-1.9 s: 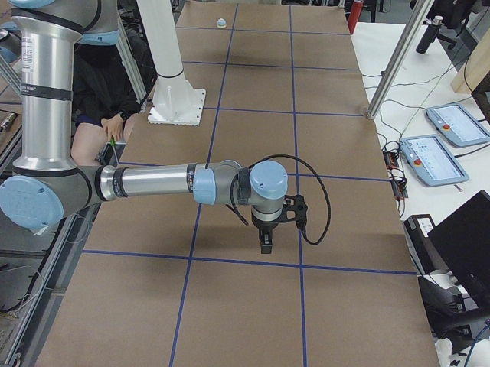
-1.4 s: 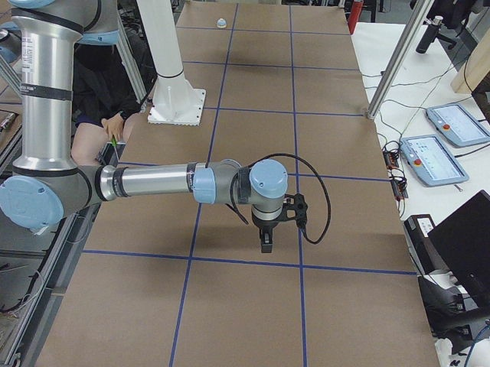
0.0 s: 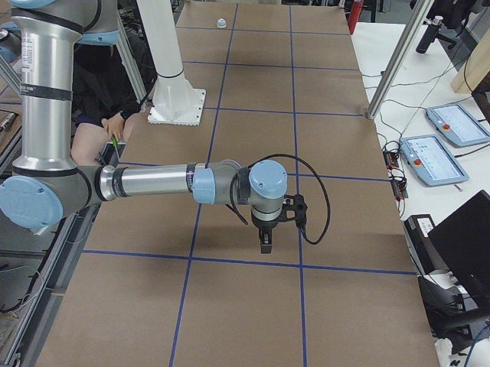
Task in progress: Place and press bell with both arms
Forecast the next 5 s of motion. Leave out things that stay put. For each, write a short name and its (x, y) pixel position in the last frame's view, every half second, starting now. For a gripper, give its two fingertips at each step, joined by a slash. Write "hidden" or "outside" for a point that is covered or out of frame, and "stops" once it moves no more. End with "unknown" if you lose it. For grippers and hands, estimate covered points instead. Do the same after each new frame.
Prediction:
robot's left gripper: outside outside outside/(263, 0) outside/(257, 6) (236, 2)/(246, 12) (224, 9)/(236, 15) (218, 12)/(231, 16) (215, 19)/(228, 22) stops
robot's right gripper: (263, 220)/(265, 247) (264, 218)/(265, 245) (264, 216)/(266, 243) (265, 215)/(267, 241) (265, 214)/(268, 241) (266, 213)/(269, 240) stops

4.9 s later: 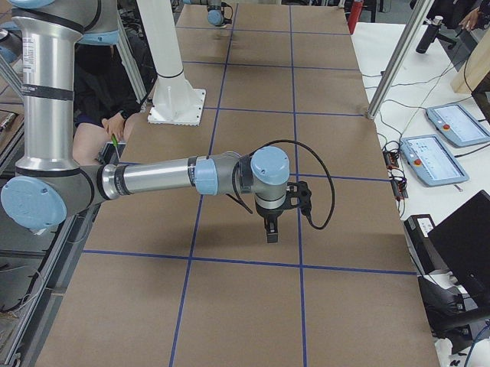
small blue and white bell: (221, 24) (221, 24) (221, 24) (221, 24) (221, 24) (220, 24) hidden hidden hidden hidden (272, 28)
robot's left gripper: (215, 21)/(227, 23) (214, 22)/(226, 24) (213, 23)/(225, 25) (214, 23)/(226, 25) (214, 22)/(226, 25) (214, 24)/(223, 25) (214, 19)/(222, 21) (214, 9)/(222, 12) (217, 9)/(225, 13) (241, 18)/(248, 24) (269, 27)/(273, 34)

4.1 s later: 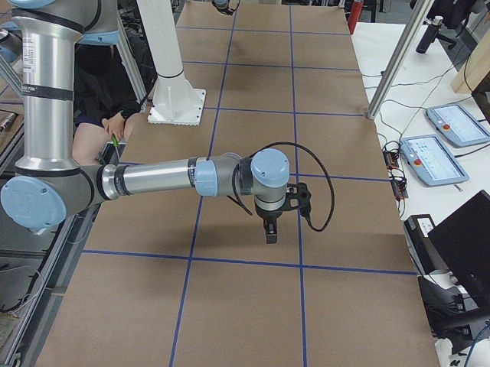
small blue and white bell: hidden hidden (273, 29) (289, 45) (294, 63) (295, 81) (296, 99) (294, 102) (292, 105) (289, 108) (287, 110)
robot's left gripper: (219, 10)/(227, 15) (244, 19)/(251, 25) (272, 28)/(276, 35) (290, 44)/(291, 50) (301, 63)/(299, 68) (303, 88)/(301, 94) (298, 99)/(296, 105) (295, 103)/(292, 109) (293, 105)/(290, 112) (292, 107)/(289, 113) (291, 107)/(287, 115)
robot's right gripper: (268, 211)/(270, 238) (268, 210)/(270, 237) (268, 210)/(271, 237) (269, 209)/(272, 236) (269, 208)/(272, 235) (269, 208)/(273, 234) (271, 203)/(276, 230) (274, 199)/(280, 225) (287, 184)/(293, 209) (292, 176)/(297, 199) (296, 169)/(301, 193)

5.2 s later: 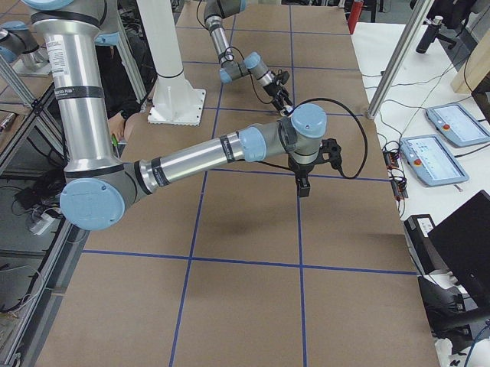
robot's left gripper: (292, 105)/(287, 114) (305, 95)/(301, 104) (319, 76)/(317, 83) (317, 50)/(315, 56) (307, 33)/(304, 40) (297, 23)/(293, 31) (290, 14)/(286, 23) (289, 13)/(284, 22) (289, 13)/(284, 22) stops
robot's right gripper: (299, 165)/(303, 188) (305, 134)/(306, 155) (301, 110)/(301, 127) (298, 97)/(297, 107) (296, 96)/(296, 96) (292, 99)/(292, 99) (291, 104)/(291, 104) (289, 107)/(289, 107) (288, 108)/(288, 108) (289, 105)/(289, 105) (290, 94)/(290, 94)

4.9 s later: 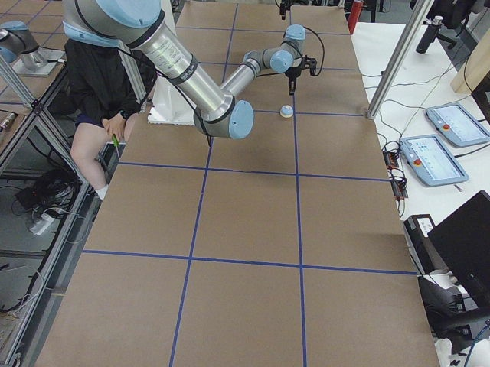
robot's left gripper: (287, 12)/(282, 21) (282, 3)/(277, 11) outside outside outside outside stops
robot's right gripper: (291, 95)/(291, 95) (291, 100)/(291, 110) (292, 133)/(296, 150) (283, 178)/(289, 200) (261, 219)/(265, 244) (255, 235)/(258, 262) (254, 238)/(257, 265) (255, 241)/(256, 269) (257, 227)/(258, 255) (257, 221)/(258, 249) (258, 221)/(259, 249)

